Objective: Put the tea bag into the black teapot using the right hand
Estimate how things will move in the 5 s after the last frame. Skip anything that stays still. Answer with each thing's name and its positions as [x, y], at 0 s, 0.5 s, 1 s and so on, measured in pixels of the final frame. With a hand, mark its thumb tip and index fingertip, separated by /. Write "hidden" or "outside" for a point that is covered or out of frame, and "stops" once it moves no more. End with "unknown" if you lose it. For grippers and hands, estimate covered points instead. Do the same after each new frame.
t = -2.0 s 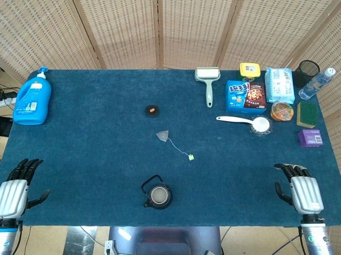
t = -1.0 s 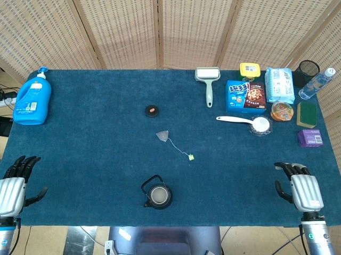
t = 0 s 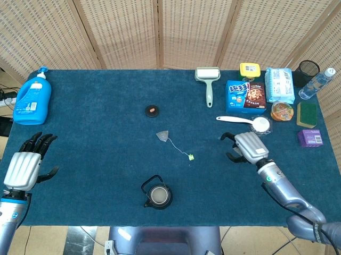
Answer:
tea bag with string and tag: [164, 137] [164, 137] [164, 137] [164, 137] [164, 137] [164, 137] [164, 137] [164, 137] [164, 137] [164, 137] [169, 142]
left robot hand: [58, 167]/[57, 137] [59, 163]/[58, 133] [56, 164]/[55, 133] [54, 165]/[52, 135] [51, 166]/[48, 136] [49, 167]/[46, 137] stops
right robot hand: [227, 154]/[221, 139] [206, 156]/[201, 147] [199, 158]/[196, 150] [196, 160]/[193, 153] stops

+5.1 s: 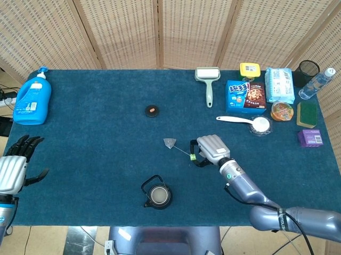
tea bag with string and tag: [170, 143] [185, 164] [192, 181] [186, 198] [180, 208] [174, 200] [166, 202] [163, 209] [160, 204] [159, 197] [160, 196]
left robot hand: [48, 169]/[44, 138] [48, 172]/[45, 141] [47, 173]/[44, 142] [45, 173]/[41, 143] [43, 174]/[39, 144] [42, 176]/[37, 146] [39, 177]/[33, 147] [36, 177]/[30, 147] [34, 177]/[28, 147] stops
right robot hand: [193, 160]/[192, 155] [196, 167]/[194, 161] [198, 176]/[196, 170] [191, 193]/[189, 187] [182, 208]/[179, 202] [174, 210]/[171, 204] [167, 207]/[164, 200] [162, 202]/[159, 195] [159, 195]/[156, 188] [157, 188]/[154, 182] [160, 189]/[158, 183]

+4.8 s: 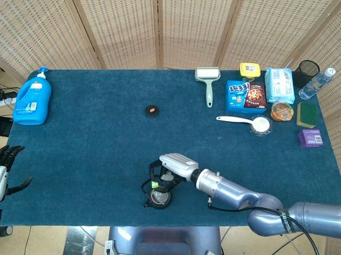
left robot hand: [32, 177]/[25, 147] [32, 176]/[26, 146] [37, 174]/[31, 143] [37, 171]/[31, 141] [37, 171]/[32, 140] [38, 171]/[32, 140] [36, 172]/[30, 141] [34, 172]/[28, 142] [35, 173]/[29, 142] [36, 172]/[30, 142] [38, 172]/[33, 142]
right robot hand: [156, 188]/[153, 182] [166, 190]/[164, 184] [183, 193]/[181, 186] [189, 197]/[176, 182] [189, 200]/[171, 185] [184, 203]/[163, 193] [179, 206]/[159, 196] [177, 205]/[157, 195] [176, 206]/[158, 196] [177, 206]/[158, 194] [181, 207]/[163, 196]

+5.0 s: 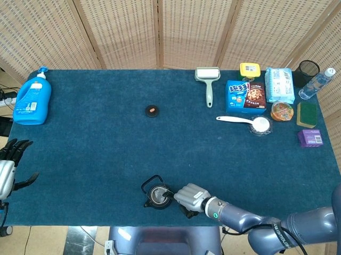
left robot hand: [38, 172]/[33, 142] [37, 172]/[31, 142] [35, 173]/[29, 143] [36, 173]/[30, 142] [36, 173]/[30, 143] [36, 173]/[30, 143] [37, 173]/[31, 143] [38, 173]/[33, 143] [42, 173]/[37, 144] [45, 174]/[41, 145] [43, 177]/[37, 148]
right robot hand: [181, 207]/[163, 196] [178, 207]/[160, 197] [176, 208]/[159, 197] [176, 207]/[158, 196] [176, 205]/[158, 194] [177, 206]/[159, 196] [178, 209]/[159, 198] [183, 204]/[164, 190] [207, 180]/[190, 163] [237, 155]/[226, 140] [266, 159]/[267, 138]

